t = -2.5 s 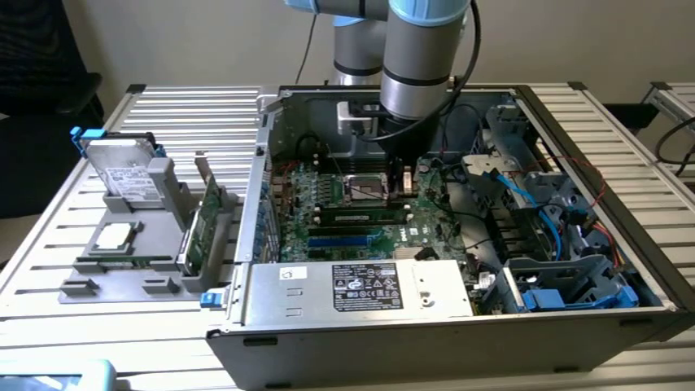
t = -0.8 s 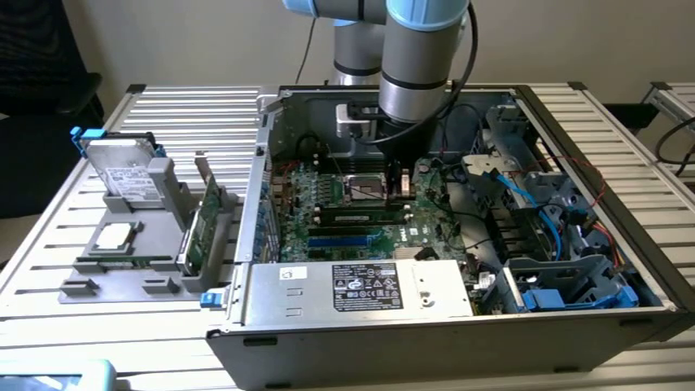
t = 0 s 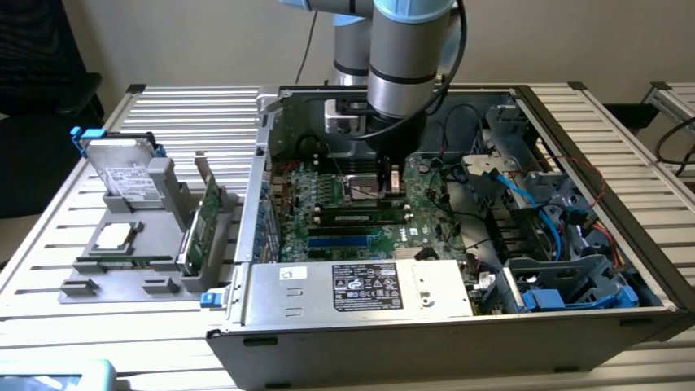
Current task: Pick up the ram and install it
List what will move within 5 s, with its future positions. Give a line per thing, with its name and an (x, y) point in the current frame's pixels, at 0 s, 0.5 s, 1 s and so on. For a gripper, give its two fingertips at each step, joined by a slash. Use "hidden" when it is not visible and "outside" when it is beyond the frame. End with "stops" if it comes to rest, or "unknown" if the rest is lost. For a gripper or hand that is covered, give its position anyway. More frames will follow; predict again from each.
gripper: (384, 207)/(384, 208) (374, 207)/(374, 208) (366, 208)/(366, 208) (358, 208)/(358, 208) (351, 208)/(351, 208) (348, 209)/(348, 209) stops

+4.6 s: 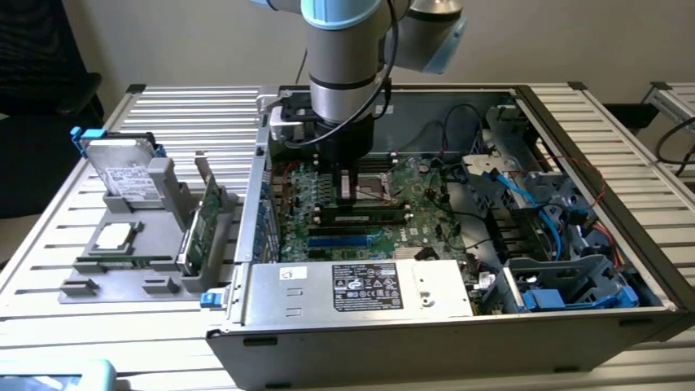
gripper: (345, 211)/(345, 212) (345, 212)/(345, 212) (345, 212)/(345, 212) (345, 212)/(345, 212) (352, 208)/(352, 208) (360, 205)/(360, 205) stops

